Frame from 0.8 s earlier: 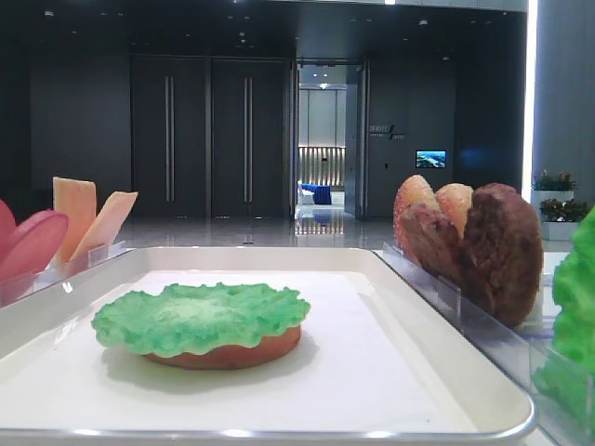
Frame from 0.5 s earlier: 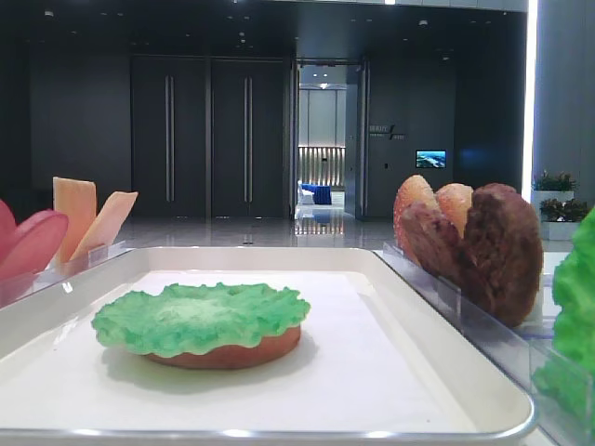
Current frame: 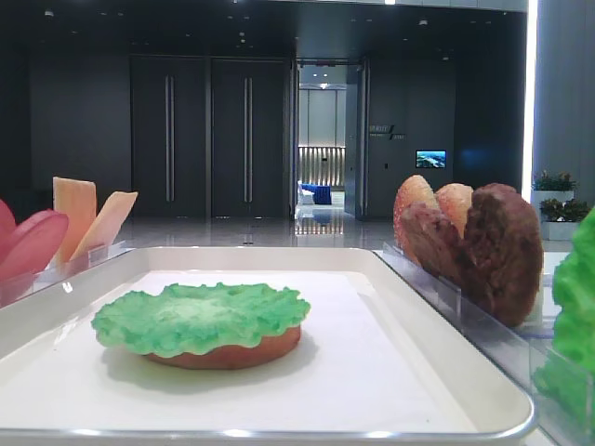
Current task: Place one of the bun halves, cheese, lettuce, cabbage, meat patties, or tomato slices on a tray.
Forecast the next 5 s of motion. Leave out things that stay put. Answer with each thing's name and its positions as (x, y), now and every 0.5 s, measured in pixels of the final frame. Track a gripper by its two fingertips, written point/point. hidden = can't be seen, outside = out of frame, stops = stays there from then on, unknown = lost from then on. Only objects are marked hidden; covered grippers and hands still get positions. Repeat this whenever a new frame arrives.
red tomato slice: (25, 256) (25, 256) (25, 256) (25, 256) (25, 256) (25, 256) (25, 256) (25, 256) (20, 253) (125, 186) (210, 149)
robot's left gripper: outside outside outside outside outside (10, 106)/(74, 103) (19, 177)/(83, 178) (0, 231)/(63, 239) (19, 238)/(28, 240) (32, 137)/(42, 137) (261, 101)/(269, 96)

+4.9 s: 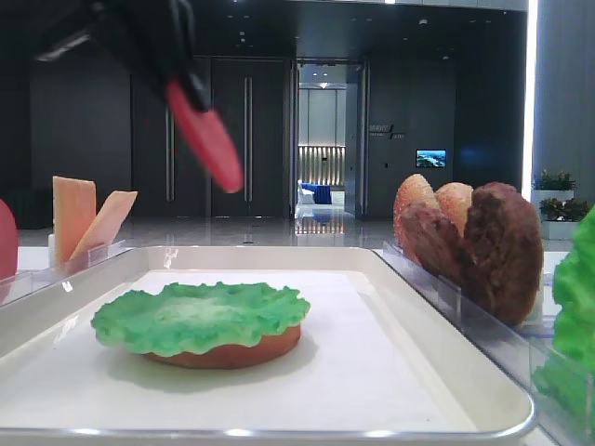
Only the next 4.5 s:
red tomato slice: (204, 136) (231, 193) (252, 242) (238, 258) (214, 277) (197, 308) stops
robot's left gripper: (202, 116)/(210, 112) (243, 189)/(251, 184) (249, 228)/(257, 223) (239, 240)/(254, 232) (116, 279)/(175, 258) (91, 94)/(144, 81) outside/(47, 23) outside outside outside

